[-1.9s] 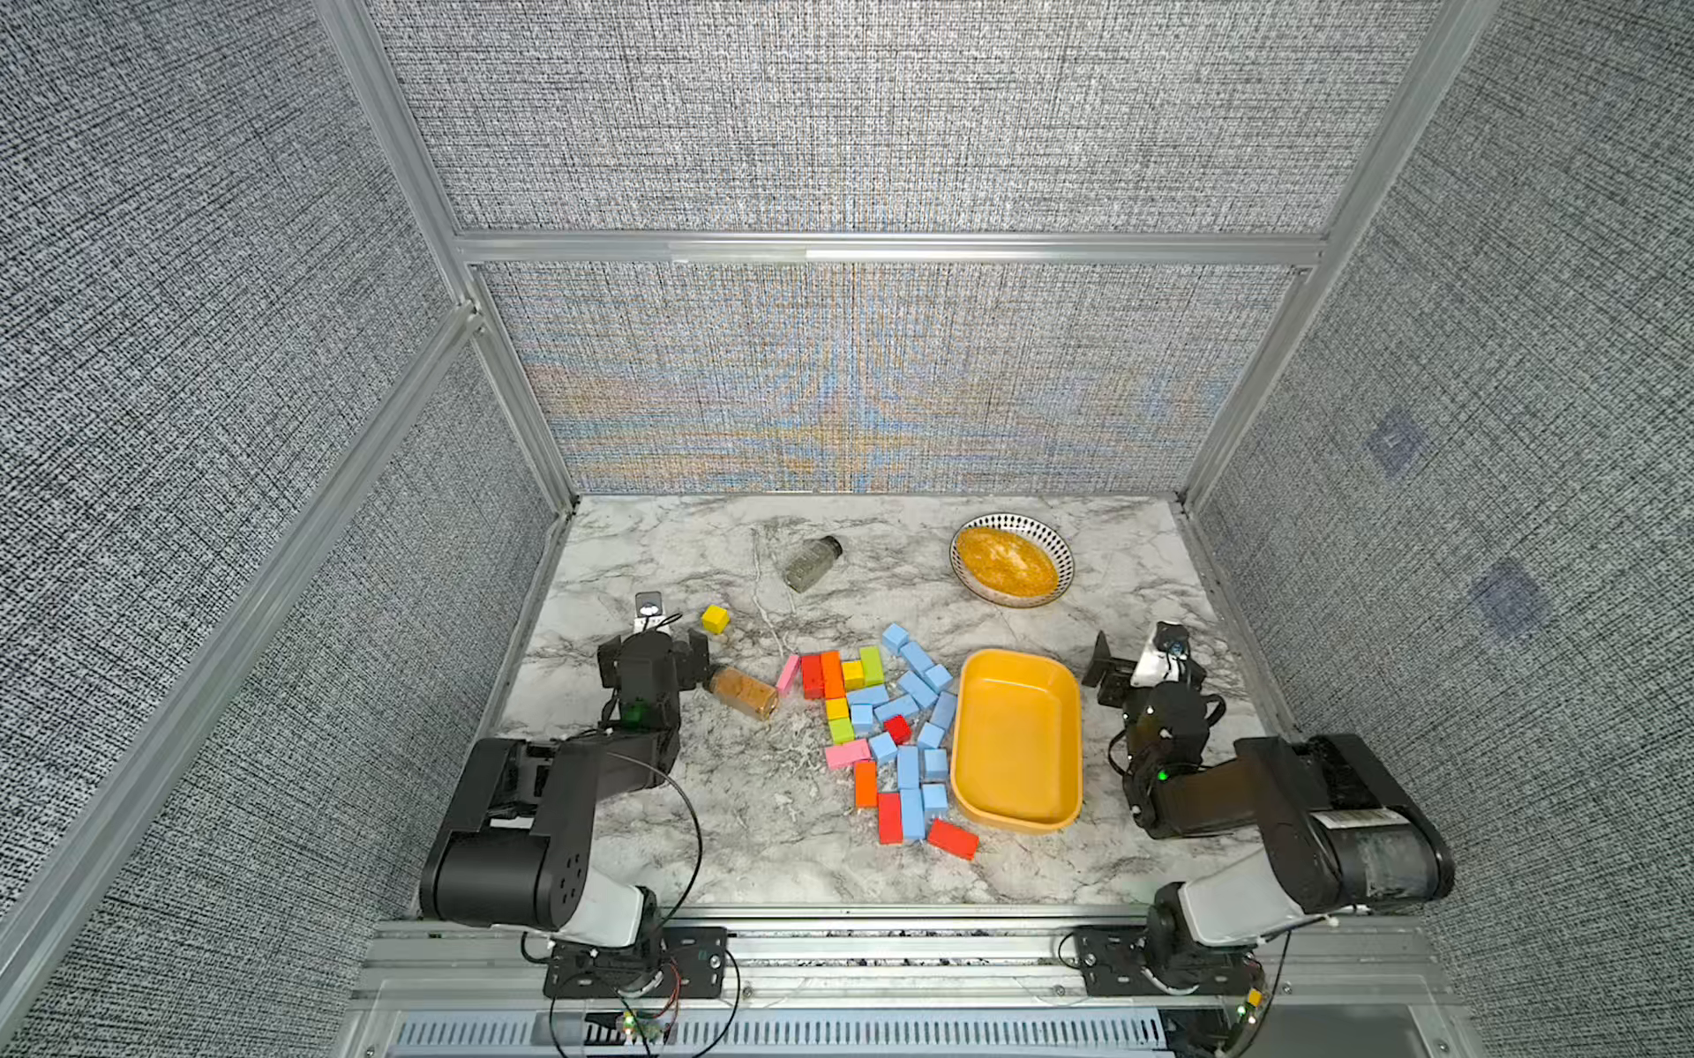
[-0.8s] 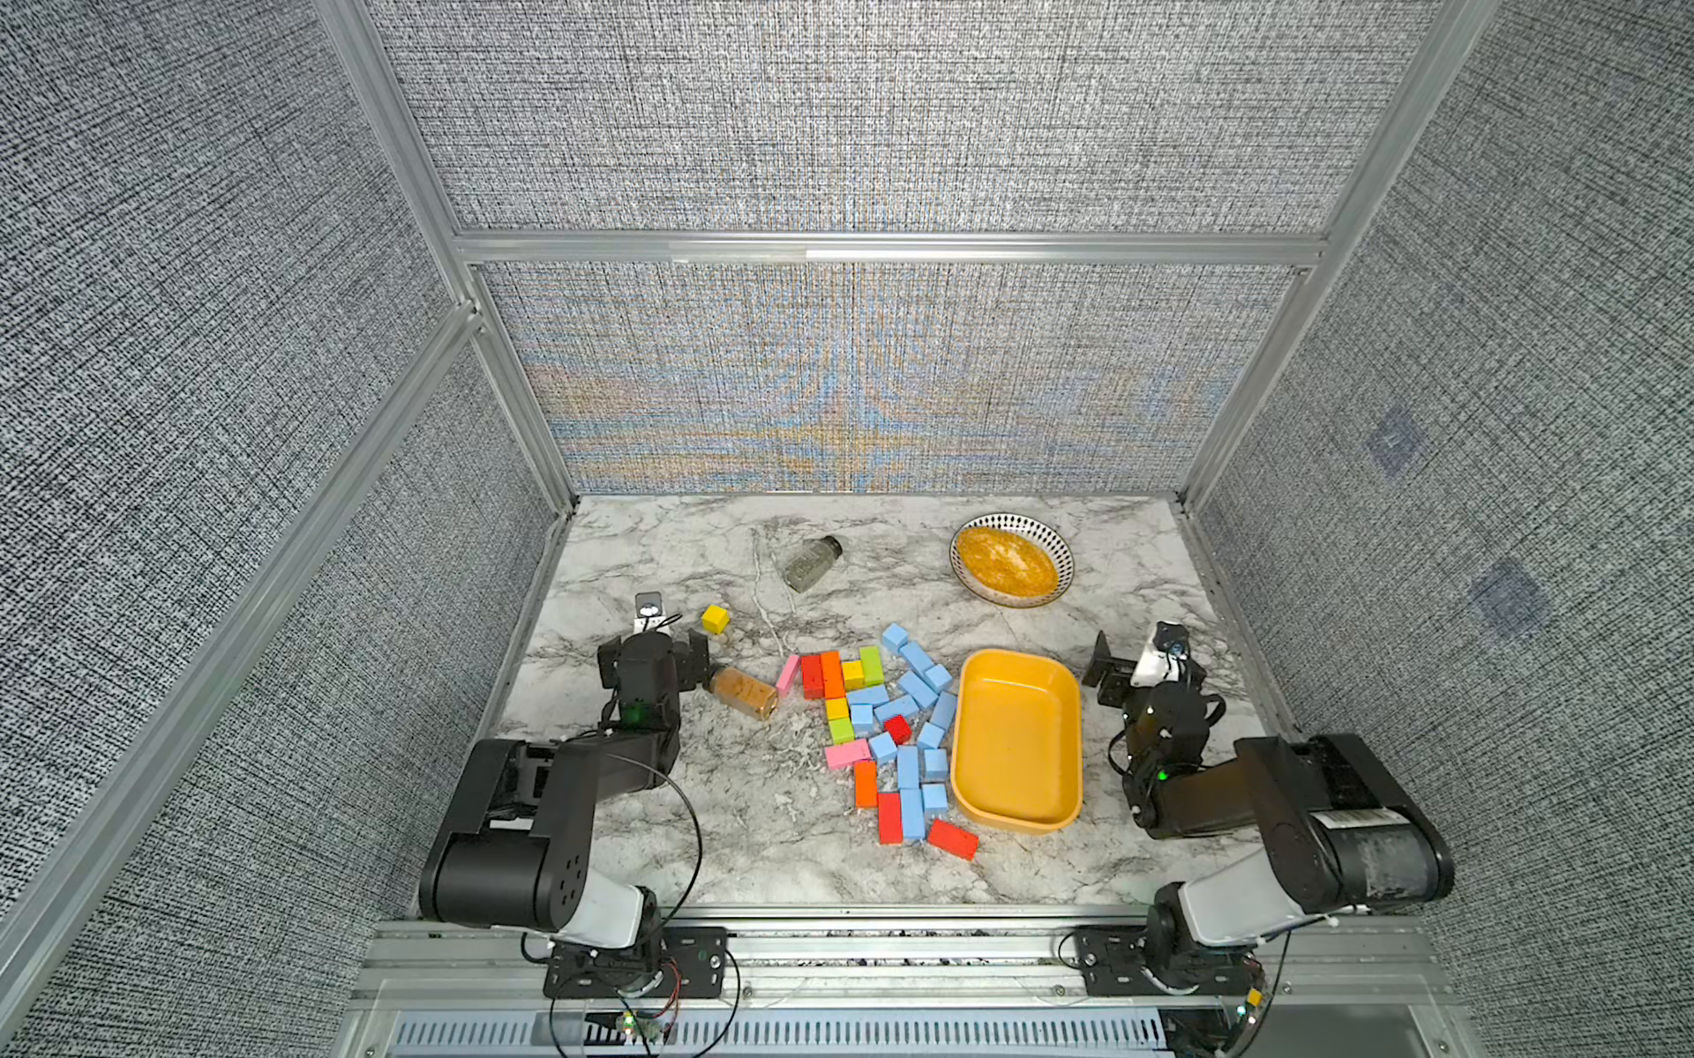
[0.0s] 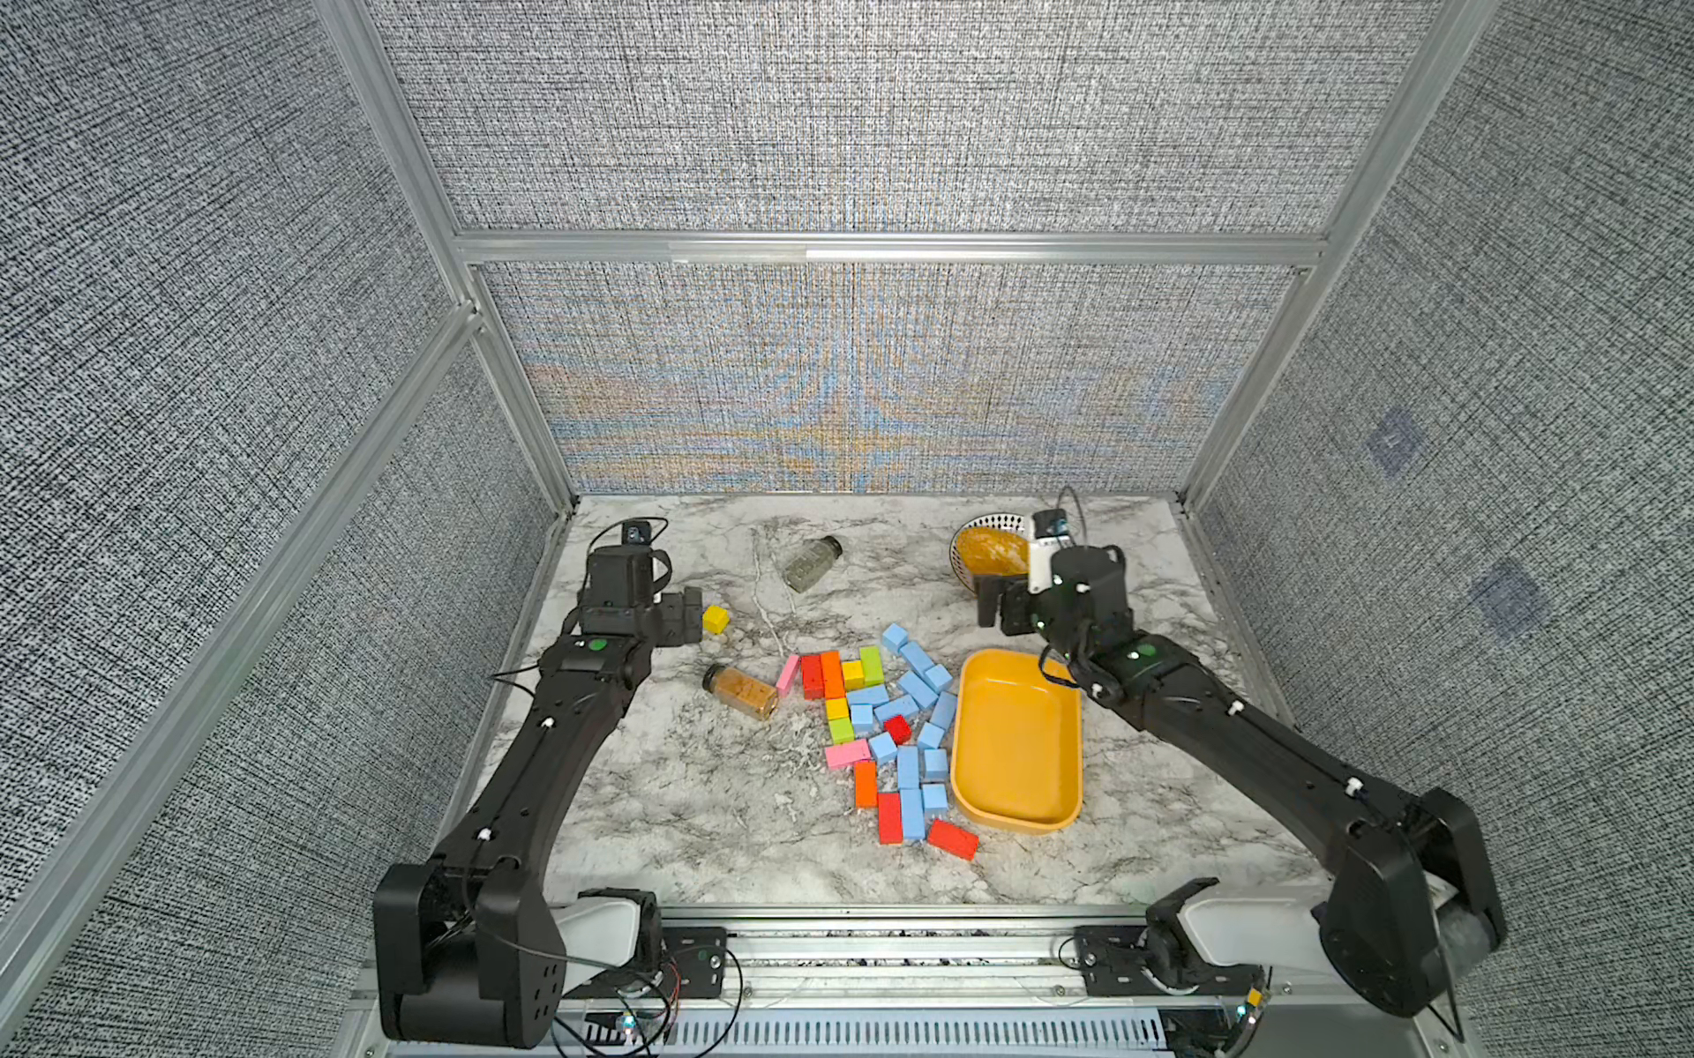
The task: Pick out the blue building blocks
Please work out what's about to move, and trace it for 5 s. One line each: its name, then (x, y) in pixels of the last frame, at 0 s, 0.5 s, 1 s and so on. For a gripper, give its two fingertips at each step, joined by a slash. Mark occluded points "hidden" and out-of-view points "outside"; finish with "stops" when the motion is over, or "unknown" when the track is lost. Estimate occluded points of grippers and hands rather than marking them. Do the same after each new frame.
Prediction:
yellow plastic tray: (1016, 738) (1016, 738) (1036, 738) (1050, 732) stops
robot's left gripper: (611, 602)/(685, 601) (620, 657)/(693, 654) (623, 659)/(696, 660) (626, 657)/(698, 661) (639, 641)/(709, 645) (667, 651)/(733, 650) (669, 653)/(734, 653) (671, 648)/(735, 649) (717, 607)/(778, 613) (810, 614)/(866, 629) (825, 621)/(880, 635)
robot's right gripper: (979, 577)/(1044, 571) (935, 709)/(976, 714) (961, 726)/(978, 725) (975, 724)/(989, 720) (953, 664)/(980, 655) (890, 634)/(920, 623) (880, 630)/(907, 619) (886, 637)/(900, 631) (904, 594)/(921, 590) (1005, 626)/(1024, 628) (1008, 686)/(1025, 693)

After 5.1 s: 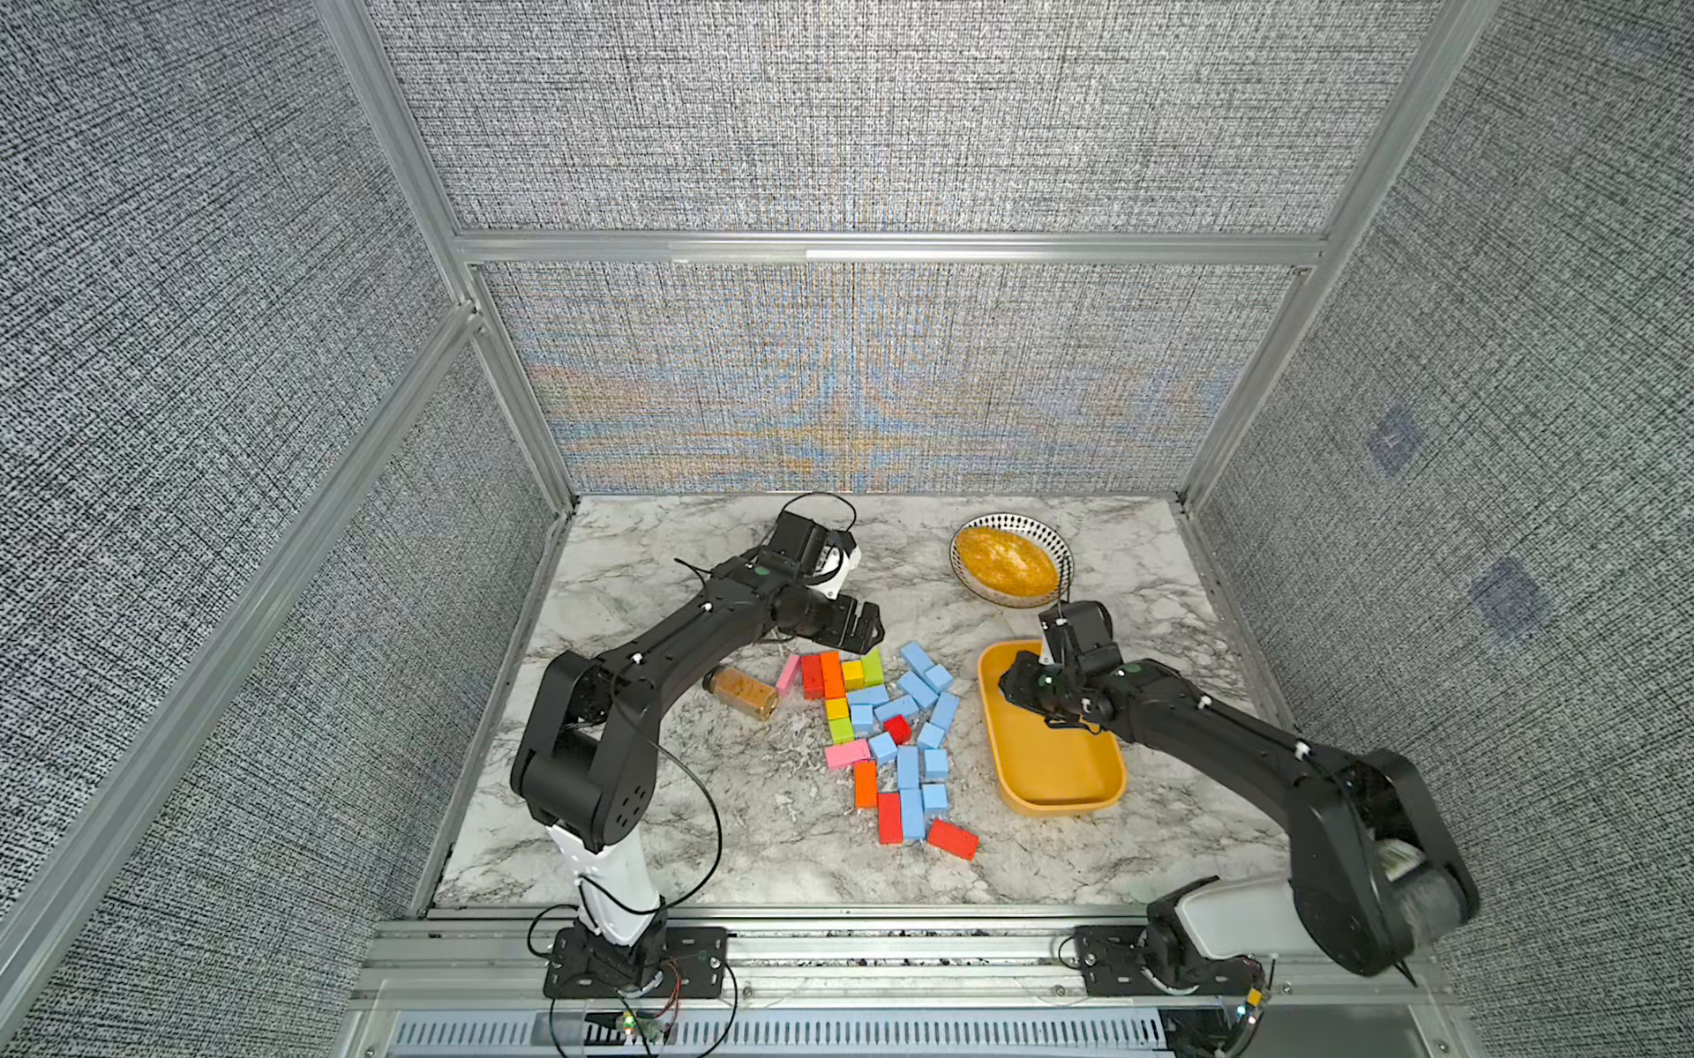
robot's left gripper: (825, 621)/(881, 635) (823, 619)/(879, 634) (819, 618)/(875, 634) (819, 619)/(875, 636) (812, 619)/(869, 638) (765, 627)/(827, 642) (716, 638)/(780, 636) (719, 632)/(782, 631) (719, 633)/(783, 633) (771, 622)/(827, 637) (843, 631)/(895, 654)
robot's right gripper: (1002, 681)/(1019, 689) (986, 663)/(1013, 674) (1024, 702)/(1039, 709) (1014, 704)/(1025, 709) (1005, 671)/(1017, 676) (919, 615)/(948, 617) (921, 654)/(951, 646) (929, 681)/(957, 671) (929, 679)/(945, 674) (962, 634)/(979, 632) (1045, 703)/(1063, 709)

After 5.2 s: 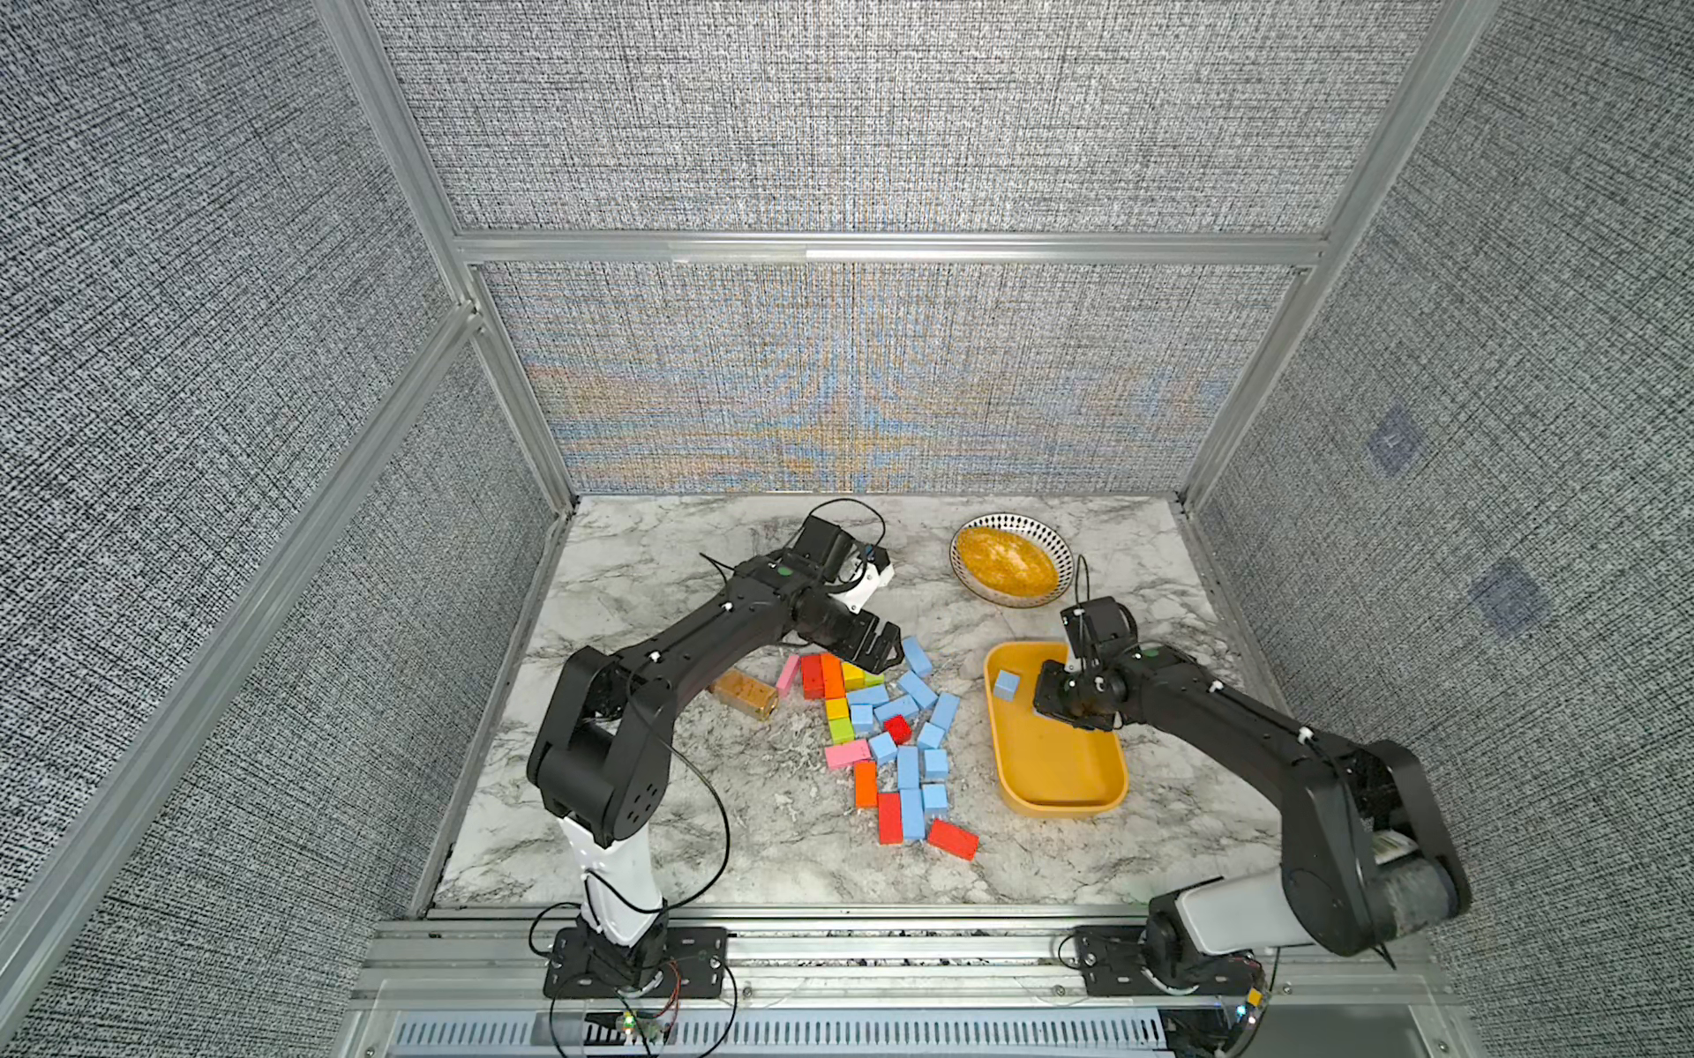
long blue block: (916, 656) (916, 656) (916, 656) (916, 656) (916, 656) (916, 657) (918, 660) (929, 660) (986, 663) (1063, 720) (1052, 701)
robot's left gripper: (850, 634)/(901, 659) (850, 638)/(900, 666) (835, 626)/(889, 656) (829, 623)/(884, 652) (793, 632)/(851, 659) (705, 645)/(769, 645) (698, 641)/(762, 638) (713, 634)/(774, 632) (798, 608)/(853, 623) (862, 612)/(913, 638) (858, 611)/(908, 641)
robot's right gripper: (1037, 700)/(1055, 706) (1014, 676)/(1034, 681) (1037, 664)/(1060, 670) (1038, 671)/(1048, 673) (1003, 635)/(1026, 638) (913, 629)/(944, 627) (902, 653)/(931, 649) (908, 652)/(924, 650) (983, 644)/(1001, 644) (1059, 707)/(1078, 712) (1042, 690)/(1059, 694)

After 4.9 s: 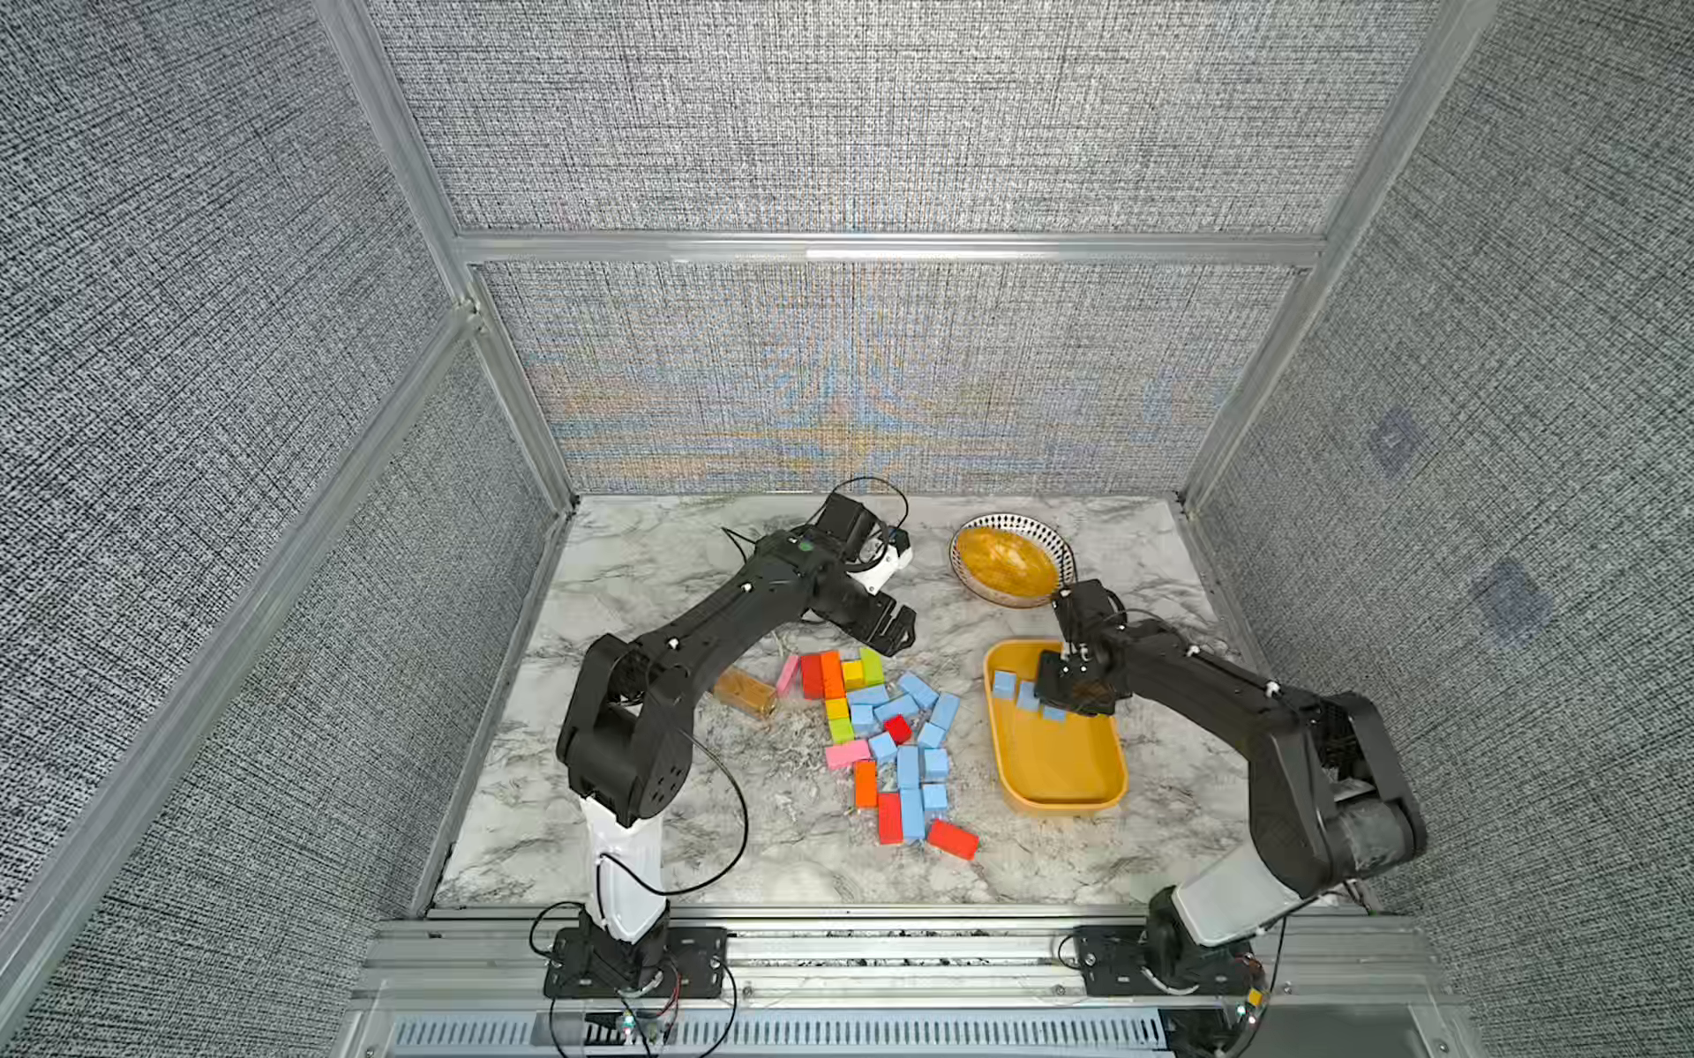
long blue block: (918, 690) (918, 690) (918, 690) (918, 690) (919, 691) (923, 691) (918, 665) (972, 653) (1066, 694) stops
robot's left gripper: (860, 611)/(911, 641) (845, 605)/(897, 636) (788, 624)/(847, 649) (699, 675)/(765, 681) (692, 674)/(757, 672) (696, 670)/(760, 668) (733, 642)/(787, 650) (813, 613)/(860, 641) (865, 607)/(910, 635) (868, 597)/(913, 626) (869, 615)/(900, 652)
robot's right gripper: (1045, 695)/(1063, 699) (1035, 651)/(1062, 657) (944, 655)/(972, 655) (891, 683)/(921, 679) (898, 679)/(928, 675) (910, 691)/(931, 687) (898, 633)/(915, 630) (959, 635)/(976, 635) (1057, 687)/(1076, 689) (1054, 668)/(1080, 669) (1035, 631)/(1064, 634)

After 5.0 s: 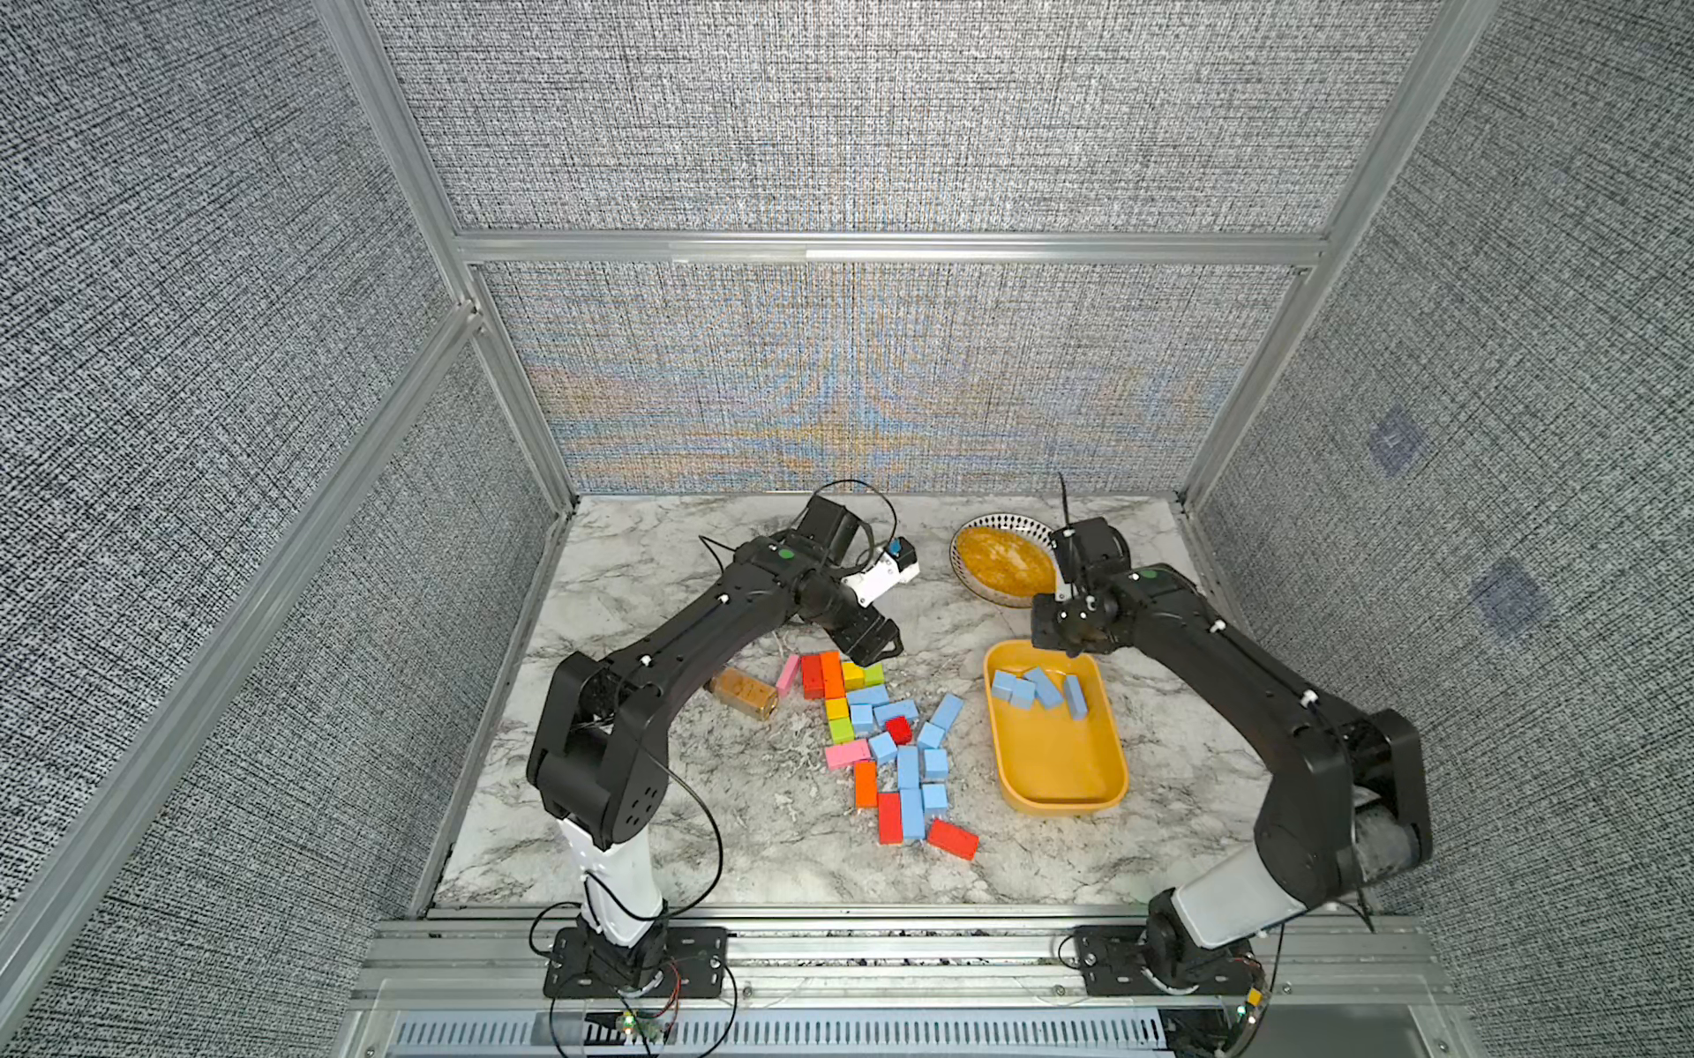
small blue cube: (863, 717) hidden hidden hidden (896, 698) (914, 696) (921, 696) hidden hidden hidden hidden
robot's left gripper: (869, 615)/(900, 652) (872, 689)/(874, 731) (867, 700)/(865, 731) (865, 709)/(863, 726) (892, 688)/(892, 710) (908, 679)/(909, 702) (915, 680)/(917, 703) (924, 656)/(926, 721) (906, 649)/(929, 715) (881, 647)/(915, 706) (869, 638)/(906, 694)
robot's right gripper: (1035, 631)/(1064, 634) (981, 666)/(1008, 670) (995, 676)/(1022, 682) (1005, 677)/(1031, 684) (970, 665)/(994, 672) (928, 694)/(948, 698) (908, 690)/(927, 693) (927, 668)/(940, 670) (1049, 709)/(1069, 716) (1026, 721)/(1045, 726) (1002, 703)/(1022, 707)

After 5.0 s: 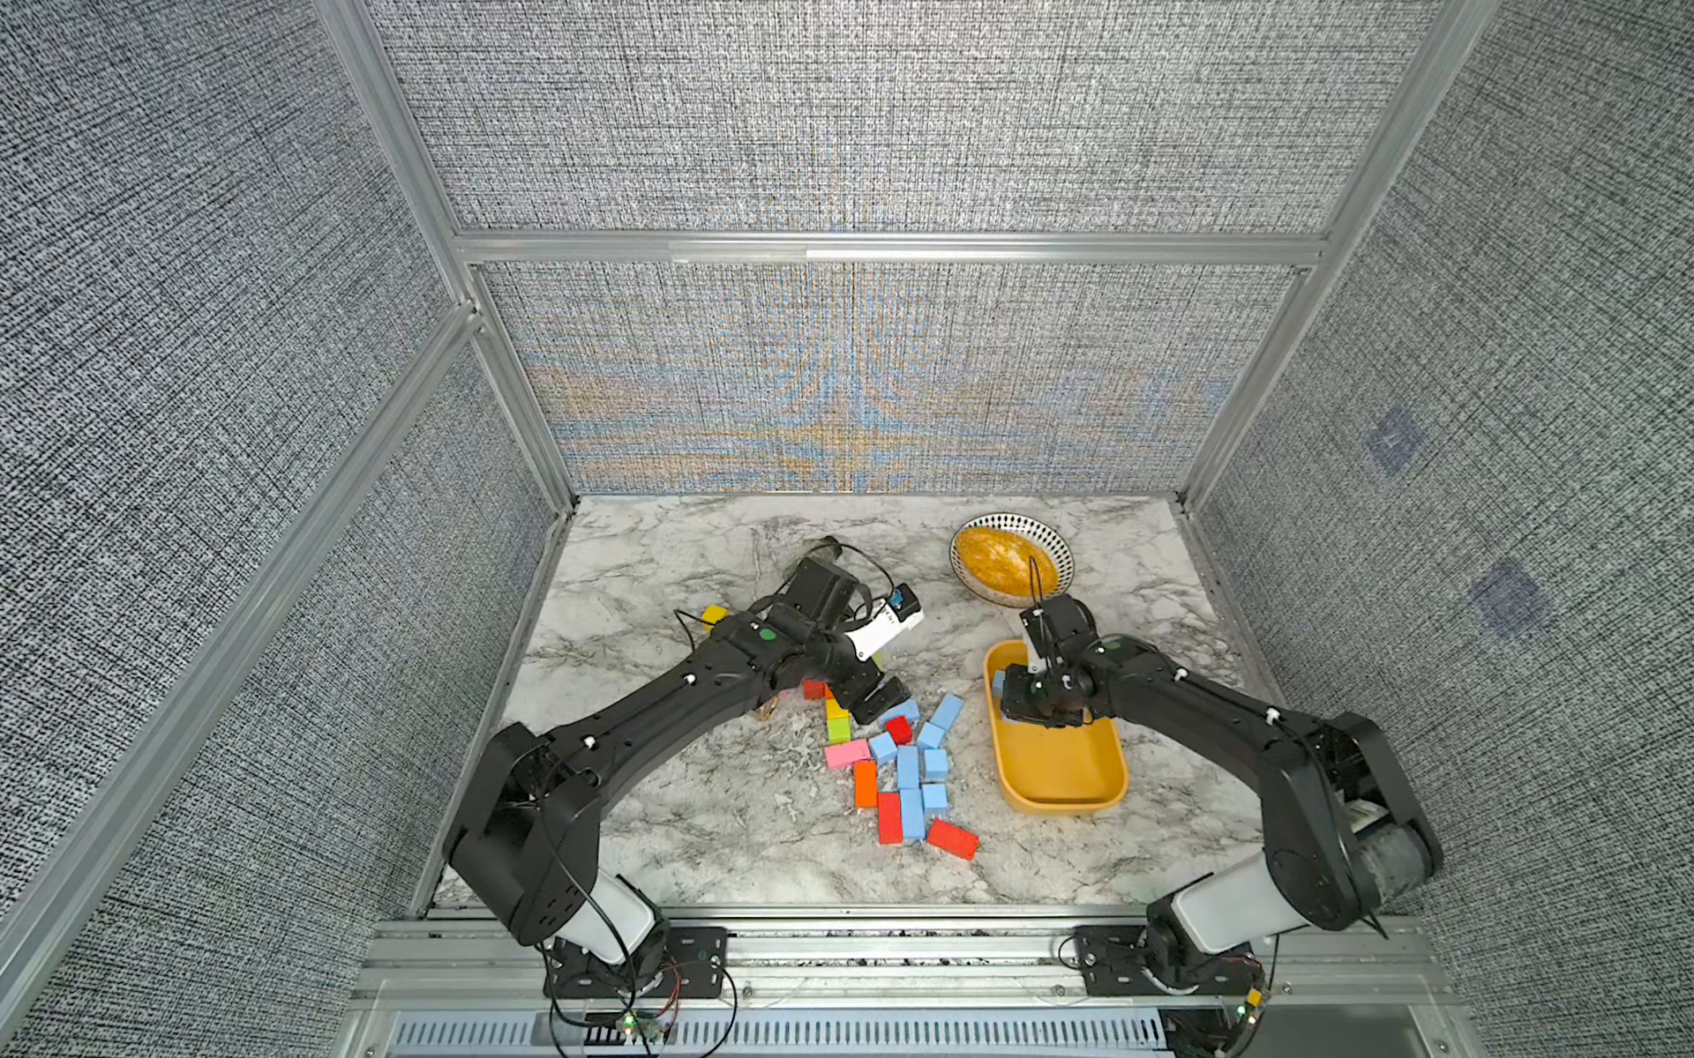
long blue block: hidden hidden (868, 696) (868, 696) hidden hidden hidden hidden (1051, 727) stops
robot's left gripper: (869, 638)/(906, 695) (850, 629)/(892, 679) (746, 641)/(806, 653) (695, 648)/(759, 647) (692, 650)/(756, 648) (694, 649)/(757, 647) (713, 639)/(772, 643) (789, 630)/(842, 649) (800, 637)/(852, 658) stops
robot's right gripper: (1003, 705)/(1022, 709) (987, 664)/(1016, 669) (888, 680)/(917, 677) (848, 697)/(888, 689) (839, 707)/(884, 698) (849, 702)/(888, 693) (853, 673)/(889, 668) (995, 660)/(1035, 669) (1030, 712)/(1069, 727) (1025, 705)/(1064, 718) (1026, 696)/(1074, 710)

